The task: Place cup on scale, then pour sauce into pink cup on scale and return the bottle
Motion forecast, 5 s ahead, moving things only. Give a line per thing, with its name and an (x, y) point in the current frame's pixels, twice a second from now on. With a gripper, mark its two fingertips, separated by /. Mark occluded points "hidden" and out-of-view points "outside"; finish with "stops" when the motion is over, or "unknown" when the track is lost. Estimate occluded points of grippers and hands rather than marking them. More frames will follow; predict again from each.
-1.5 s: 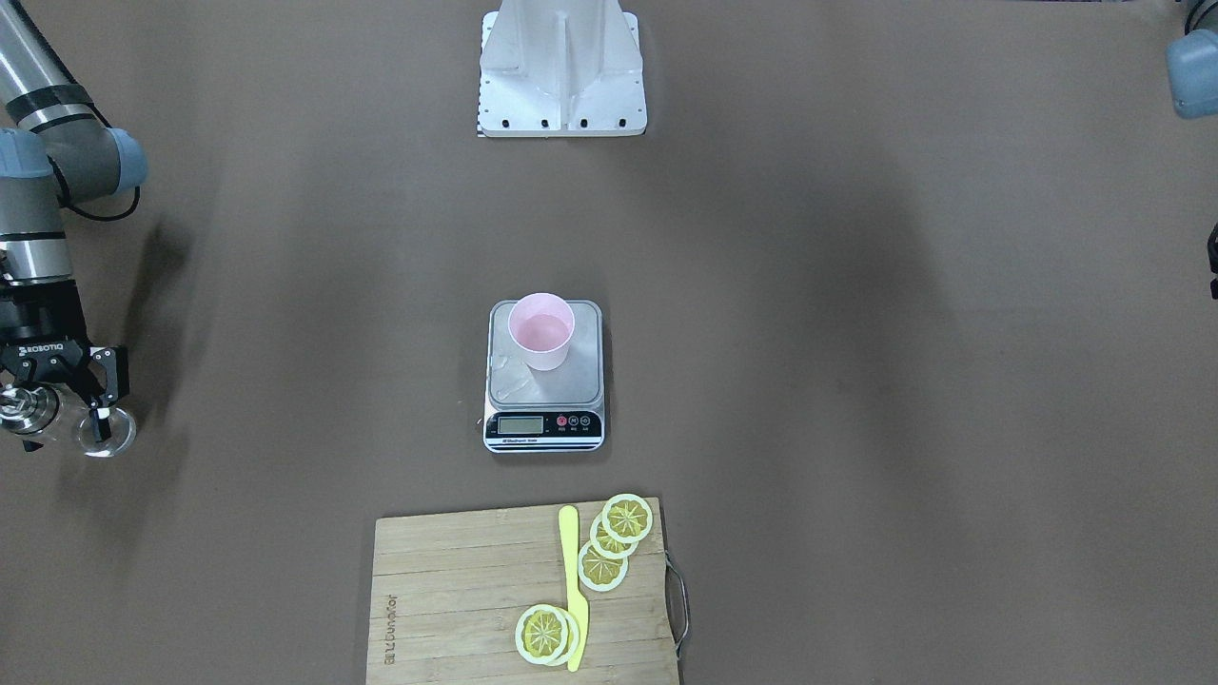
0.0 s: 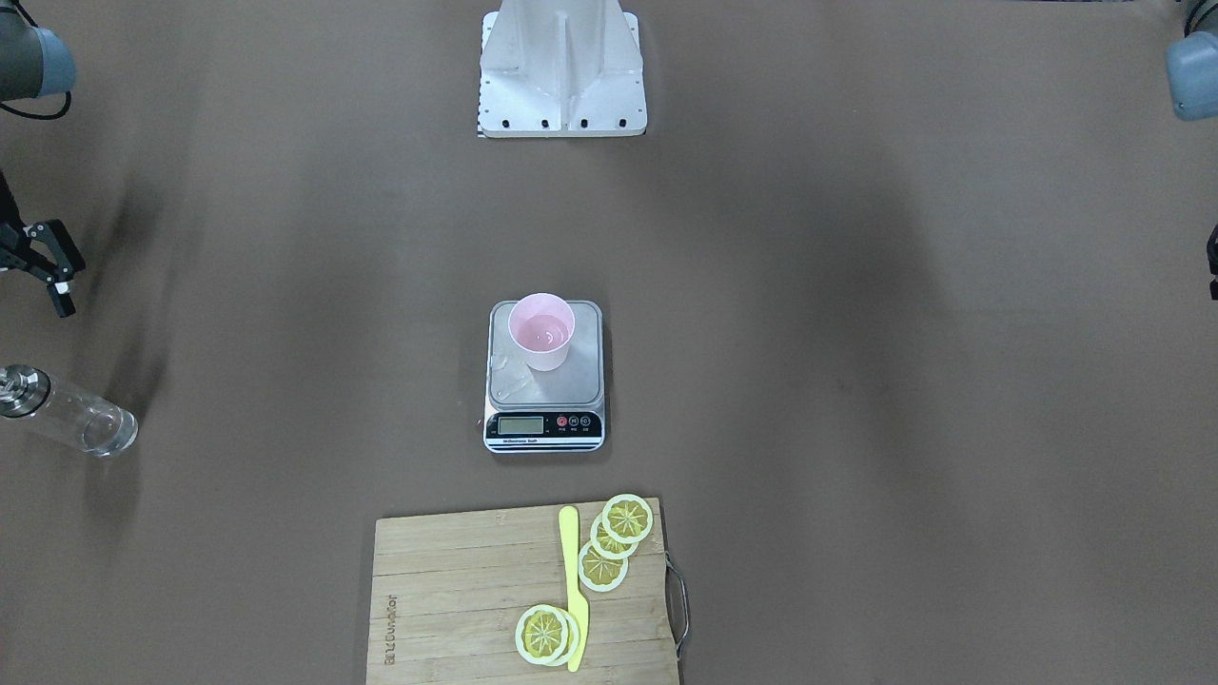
robot's right gripper: (66, 319)/outside outside outside outside outside outside outside outside stops

